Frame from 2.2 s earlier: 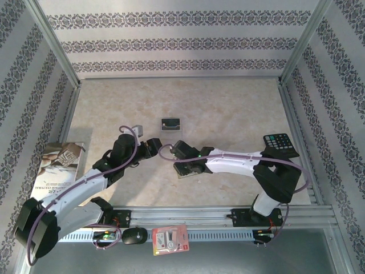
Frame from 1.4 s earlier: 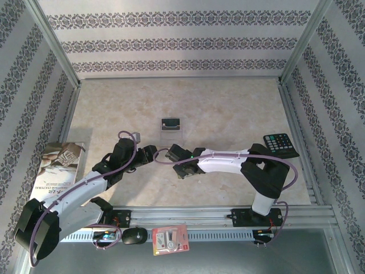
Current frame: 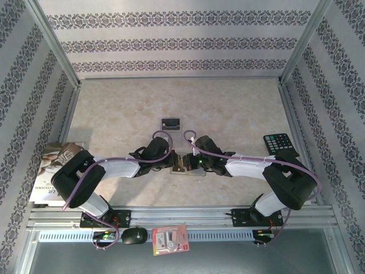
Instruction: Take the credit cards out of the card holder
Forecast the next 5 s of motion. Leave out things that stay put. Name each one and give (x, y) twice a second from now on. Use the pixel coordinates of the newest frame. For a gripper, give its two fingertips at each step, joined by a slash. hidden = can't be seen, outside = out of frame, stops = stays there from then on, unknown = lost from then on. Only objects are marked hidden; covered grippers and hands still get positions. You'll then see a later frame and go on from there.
robot's left gripper: (179, 158)/(179, 158) (181, 162)/(181, 162) (190, 161)/(190, 161) (204, 171)/(204, 171) (186, 151)/(191, 151) (172, 156)/(178, 155) (174, 163)/(181, 163) (174, 161)/(180, 161) (176, 164)/(180, 164) (178, 166)/(180, 165) (182, 168)/(182, 168)
robot's right gripper: (181, 159)/(181, 159) (190, 161)/(194, 161) (204, 157)/(210, 157) (212, 152)/(218, 153) (200, 154)/(206, 154) (186, 157)/(189, 157) (195, 157)/(198, 157) (185, 153)/(189, 153) (185, 159)/(191, 158) (186, 160)/(192, 158) (189, 160)/(191, 160)

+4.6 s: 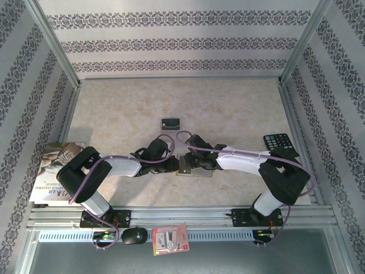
robot's right gripper: (186, 159)/(192, 158) (192, 162)/(194, 163) (191, 163)/(192, 163) (192, 164)/(193, 165) (190, 164)/(192, 165) (192, 165)/(192, 165) (194, 163)/(200, 163) (193, 166)/(200, 165) (191, 166)/(198, 165) (189, 162)/(202, 160) (194, 166)/(206, 164)

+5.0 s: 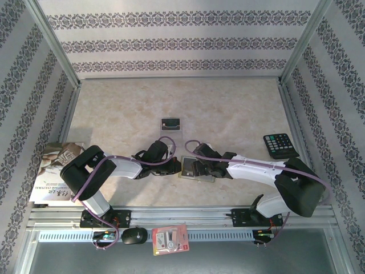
black credit card: (189, 167) (189, 167) (190, 167) (190, 167) (191, 167) (194, 168) (196, 167) (196, 167) (199, 166) (202, 159) (198, 148)
robot's left gripper: (184, 169)/(184, 169) (184, 169)/(184, 169) (184, 169)/(184, 169) (184, 169)/(187, 168) (184, 169)/(187, 168) (176, 171)/(179, 171) (188, 167)/(190, 167) (191, 170)/(193, 170) (191, 170)/(192, 170) (182, 160)/(188, 160) (185, 146)/(187, 146)
robot's right gripper: (194, 166)/(206, 164) (192, 168)/(205, 164) (190, 167)/(203, 164) (191, 167)/(204, 164) (199, 168)/(212, 165) (200, 160)/(210, 159) (198, 162)/(203, 162) (198, 162)/(202, 162) (199, 159)/(200, 159) (207, 154)/(207, 154) (197, 139)/(197, 139)

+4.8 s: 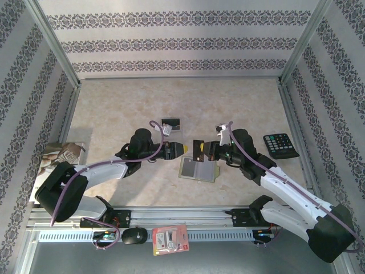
black credit card: (198, 151) (197, 144) (195, 138) (188, 130) (176, 124) (172, 122) stops
robot's left gripper: (184, 148)/(188, 149) (187, 145)/(188, 145) (188, 144)/(188, 144) (188, 122)/(188, 122) (174, 118)/(174, 118) (175, 119)/(175, 119) (173, 119)/(173, 119) (171, 118)/(171, 118) (171, 118)/(171, 118) (170, 119)/(170, 120) (169, 102)/(171, 108)
robot's right gripper: (201, 143)/(201, 143) (195, 136)/(195, 136) (194, 135)/(194, 135) (205, 139)/(208, 139) (212, 141)/(214, 141) (212, 142)/(214, 143) (213, 142)/(214, 143) (213, 142)/(214, 143) (212, 143)/(214, 143) (212, 143)/(214, 144) (210, 144)/(213, 145)

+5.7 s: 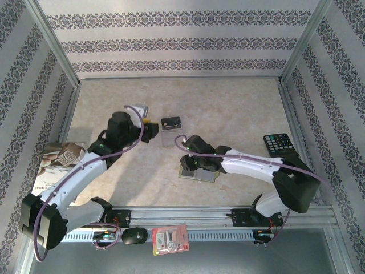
card holder with clear sleeves: (198, 169) (198, 169) (193, 170) (185, 168) stops
black credit card: (189, 167) (189, 167) (183, 169) (175, 169) stops
robot's left gripper: (152, 120)/(159, 122) (147, 145)/(152, 145) (153, 153)/(156, 153) (164, 165)/(166, 165) (171, 168)/(173, 168) (179, 166)/(180, 166) (200, 167)/(201, 167) (203, 171)/(204, 171) (203, 164)/(205, 164) (168, 150)/(172, 150) (166, 166)/(170, 166)
robot's right gripper: (182, 160)/(189, 158) (180, 168)/(186, 163) (181, 166)/(181, 166) (173, 162)/(174, 162) (174, 163)/(174, 163) (186, 154)/(190, 153) (203, 156)/(206, 156) (203, 155)/(207, 155) (203, 151)/(207, 152) (182, 158)/(187, 157) (174, 162)/(180, 160)

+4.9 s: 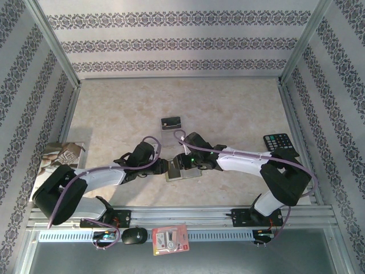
card holder with clear sleeves: (184, 168) (185, 168) (186, 168) (186, 167) (190, 167) (193, 167) (191, 167) (194, 167) stops
black credit card: (173, 169) (175, 168) (176, 168) (177, 168) (180, 168) (183, 168) (181, 168) (184, 168) stops
robot's left gripper: (166, 165)/(170, 165) (169, 165)/(171, 165) (174, 165)/(178, 166) (174, 167)/(178, 168) (178, 167)/(180, 167) (179, 167)/(181, 167) (174, 170)/(179, 171) (178, 168)/(183, 169) (180, 169)/(182, 169) stops
robot's right gripper: (173, 162)/(179, 160) (177, 160)/(184, 157) (179, 159)/(186, 156) (182, 160)/(189, 158) (183, 161)/(190, 159) (185, 162)/(190, 160) (187, 161)/(193, 159) (189, 162)/(195, 160) (190, 162)/(194, 161) (188, 164)/(191, 164) (188, 165)/(191, 165)

